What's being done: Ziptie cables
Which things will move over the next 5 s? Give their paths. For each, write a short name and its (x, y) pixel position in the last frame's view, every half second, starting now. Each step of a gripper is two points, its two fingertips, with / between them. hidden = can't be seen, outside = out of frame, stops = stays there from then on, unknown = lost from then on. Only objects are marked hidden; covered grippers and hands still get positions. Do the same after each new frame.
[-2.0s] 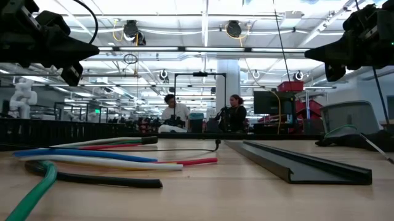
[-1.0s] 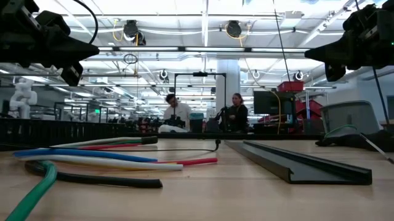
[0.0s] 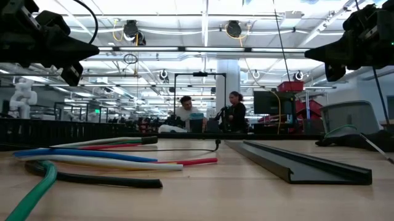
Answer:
robot's left gripper: (99, 52)/(99, 52) (99, 52)/(99, 52) (99, 52)/(99, 52) (99, 52)/(99, 52) (100, 52)/(100, 52) (104, 31)/(104, 31) outside outside outside (163, 49)/(163, 49) (159, 100)/(163, 86)
robot's right gripper: (303, 56)/(303, 56) (303, 56)/(303, 56) (303, 56)/(303, 56) (303, 56)/(303, 56) (303, 56)/(303, 56) (303, 56)/(303, 56) (303, 56)/(303, 56) (303, 54)/(303, 54) outside (301, 53)/(300, 54) (340, 80)/(336, 83)

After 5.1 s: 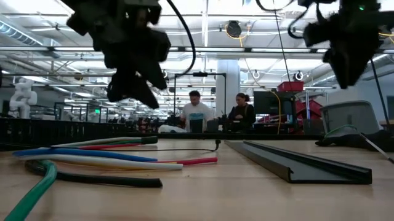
black zip tie: (160, 150) (160, 150) (160, 150) (162, 149) (175, 98) (195, 49) (211, 26) (213, 22) (207, 33) (202, 37) (210, 29)
robot's left gripper: (156, 111)/(165, 93) (155, 140)/(174, 131) (155, 163)/(176, 160) (162, 164)/(162, 164) (182, 111)/(182, 111) (207, 16)/(207, 16) (227, 15)/(227, 15) (228, 8)/(228, 8) (219, 24)/(219, 24) (206, 40)/(206, 40) (227, 15)/(227, 15)
robot's right gripper: (351, 87)/(345, 90) (369, 100)/(360, 102) (366, 96)/(358, 99) (365, 96)/(357, 99) (293, 57)/(292, 67) (268, 22)/(266, 37) outside/(231, 15) outside/(231, 9) (230, 9)/(231, 24) (230, 30)/(232, 44) (231, 4)/(230, 19)

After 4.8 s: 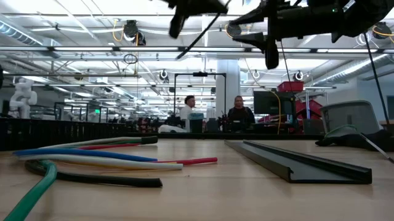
black zip tie: (211, 24) (208, 37) (205, 45) (206, 40) stops
robot's left gripper: (229, 8)/(229, 8) (216, 21)/(216, 21) (213, 31)/(213, 31) (215, 18)/(215, 18) stops
robot's right gripper: (230, 23)/(231, 37) (231, 2)/(230, 17) (219, 3)/(220, 14) (213, 3)/(213, 15) outside/(207, 10) (207, 2)/(208, 12) (209, 2)/(209, 10) outside/(213, 6) (211, 5)/(211, 13) (210, 3)/(211, 11) outside/(210, 8)

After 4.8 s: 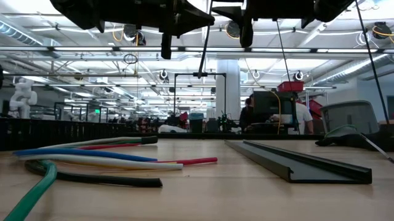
robot's left gripper: (214, 20)/(214, 20) (215, 20)/(215, 20) (214, 20)/(214, 20) (214, 20)/(214, 20) (214, 20)/(214, 20) (214, 10)/(215, 5) (185, 2)/outside outside outside outside outside
robot's right gripper: (210, 0)/(210, 9) (210, 2)/(210, 7) (208, 6)/(208, 9) (206, 4)/(206, 8) (207, 6)/(207, 7) (207, 6)/(207, 6) outside outside (211, 0)/(211, 0) (211, 3)/(211, 3) (211, 4)/(211, 4)

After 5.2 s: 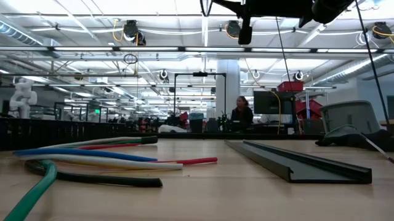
black zip tie: (206, 5) (211, 5) (213, 6) (213, 7) (213, 7) (214, 8) (214, 7) (214, 7) stops

